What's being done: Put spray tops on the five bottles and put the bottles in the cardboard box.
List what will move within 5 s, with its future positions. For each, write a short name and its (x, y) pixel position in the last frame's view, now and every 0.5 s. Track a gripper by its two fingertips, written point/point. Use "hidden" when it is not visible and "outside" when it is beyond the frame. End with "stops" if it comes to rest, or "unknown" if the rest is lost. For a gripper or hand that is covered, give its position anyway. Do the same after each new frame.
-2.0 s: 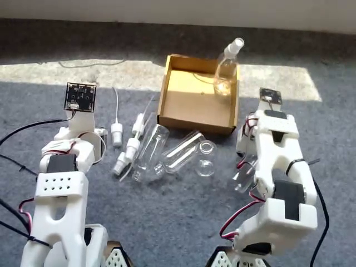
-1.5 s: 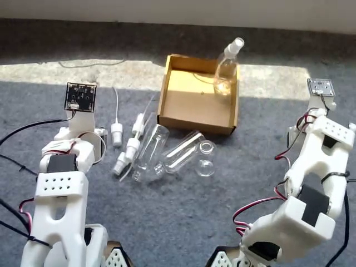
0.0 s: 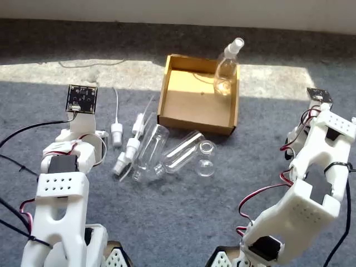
white spray top with tube: (117, 127) (117, 127) (117, 127) (117, 127) (114, 128) (97, 132) hidden hidden hidden hidden hidden
left gripper: (80, 162)/(96, 163) (80, 162)/(96, 163) (79, 158)/(96, 159) (88, 146)/(107, 147) (99, 135)/(120, 136) (89, 142)/(105, 140) (86, 143)/(99, 146) (88, 140)/(100, 153) (90, 137)/(100, 161) (85, 129)/(103, 150) (77, 116)/(106, 126)
right gripper: (291, 169)/(309, 175) (288, 178)/(305, 184) (299, 148)/(317, 154) (292, 155)/(312, 160) (275, 190)/(295, 194) stops

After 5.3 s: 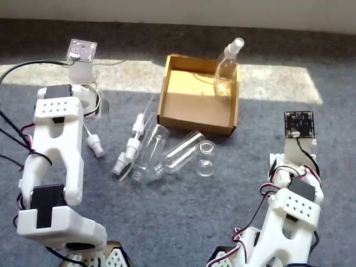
white spray top with tube: (92, 139) (92, 139) (87, 144) (74, 157) (68, 163) (68, 164) (68, 164) (68, 164) (61, 175) stops
left gripper: (71, 108)/(107, 112) (64, 106)/(97, 115) (56, 115)/(88, 126) (49, 141)/(78, 147) (44, 138)/(80, 139) (52, 116)/(86, 141) (57, 136)/(72, 163) (62, 149)/(76, 171) (63, 167)/(65, 180) (59, 154)/(66, 170) (55, 140)/(68, 160)
right gripper: (275, 190)/(295, 194) (274, 191)/(294, 194) (274, 191)/(294, 195) (274, 191)/(294, 195) (274, 191)/(294, 195) (274, 192)/(294, 195) (272, 195)/(292, 199) stops

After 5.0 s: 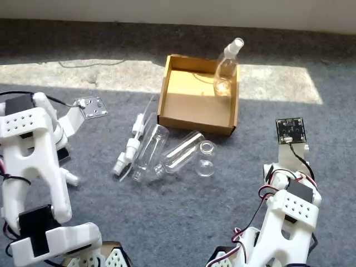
clear plastic bottle: hidden hidden hidden hidden hidden hidden hidden (244, 147) (216, 151) (204, 156) (204, 156)
white spray top with tube: (61, 174) (61, 174) (63, 169) (67, 169) hidden hidden hidden (85, 104) (143, 73) (177, 52) (200, 74)
clear plastic bottle: (206, 159) (206, 159) (206, 159) (206, 159) (206, 159) (206, 159) (206, 159) (206, 159) (200, 161) (181, 171) (170, 181)
left gripper: (55, 140)/(68, 160) (51, 164)/(66, 191) (58, 163)/(68, 187) (69, 164)/(76, 183) (73, 165)/(77, 178) (64, 155)/(69, 165) (53, 135)/(64, 142) (73, 98)/(96, 100) (130, 59)/(160, 66) (164, 39)/(192, 42) (190, 61)/(215, 68)
right gripper: (271, 197)/(291, 199) (268, 210)/(288, 211) (267, 212)/(287, 214) (267, 212)/(287, 214) (267, 212)/(287, 214) (266, 205)/(286, 205) (259, 182)/(280, 179) (229, 131)/(254, 124) (200, 137)/(224, 126) (188, 145)/(211, 133) (188, 145)/(211, 133)

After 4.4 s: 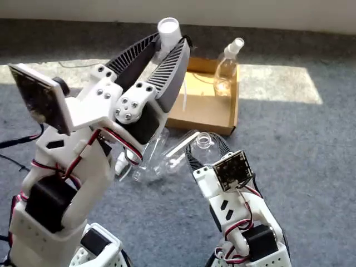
clear plastic bottle: (204, 156) (204, 156) (204, 156) (204, 156) (204, 156) (204, 156) (204, 156) (204, 156) (214, 146) (231, 129) (213, 123)
white spray top with tube: (172, 47) (195, 70) (209, 81) (210, 79) (204, 102) (200, 127) (202, 132) (204, 134) (216, 119) (234, 94) (214, 83)
clear plastic bottle: (183, 169) (173, 179) (166, 185) stops
left gripper: (159, 34)/(187, 37) (185, 57)/(211, 63) (201, 67)/(225, 74) (203, 65)/(225, 71) (197, 90)/(217, 96) (192, 113)/(215, 123) (184, 106)/(213, 122) (180, 101)/(210, 118) (166, 107)/(195, 122) (139, 117)/(169, 129) (147, 126)/(175, 139)
right gripper: (188, 145)/(211, 133) (188, 145)/(211, 133) (188, 145)/(211, 133) (188, 145)/(211, 133) (188, 145)/(210, 133) (188, 145)/(210, 133) (188, 145)/(211, 133) (188, 145)/(210, 133) (198, 129)/(222, 118) (216, 102)/(242, 94) (197, 99)/(224, 92)

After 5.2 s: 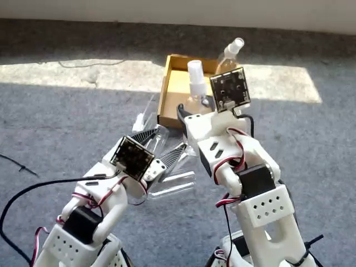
clear plastic bottle: (197, 123) (216, 124) (313, 118) (283, 102) (253, 86) (228, 76) (225, 83) (225, 82) (224, 84) (225, 84) (227, 86)
white spray top with tube: (196, 82) (217, 85) (322, 87) (291, 70) (260, 54) (234, 44) (230, 56) (232, 55) (231, 57) (232, 58) (233, 60)
left gripper: (159, 129)/(186, 144) (165, 128)/(191, 144) (157, 136)/(185, 151) (158, 138)/(184, 154) (158, 140)/(184, 157) stops
right gripper: (180, 105)/(206, 97) (200, 105)/(226, 99) (301, 102)/(325, 105) (271, 83)/(296, 84) (241, 64)/(267, 63) (216, 52)/(242, 50) (214, 65)/(238, 63) (215, 62)/(240, 62) (214, 65)/(238, 64) (215, 66)/(239, 65) (217, 68)/(241, 67)

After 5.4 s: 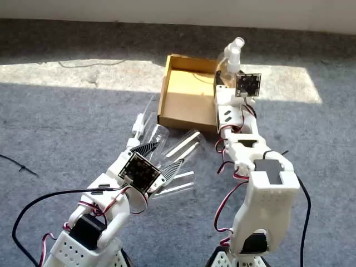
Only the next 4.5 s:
white spray top with tube: (234, 63) (235, 64) (238, 63) (237, 61) (237, 60) (240, 65) (243, 65) (237, 64) (234, 63) hidden
right gripper: (218, 71)/(242, 71) (219, 71)/(243, 71) (220, 70)/(244, 69) (221, 69)/(245, 67) (221, 68)/(246, 65) (223, 67)/(252, 65) (224, 67)/(255, 65) (225, 61)/(257, 60) (229, 51)/(264, 49) (237, 34)/(278, 32)

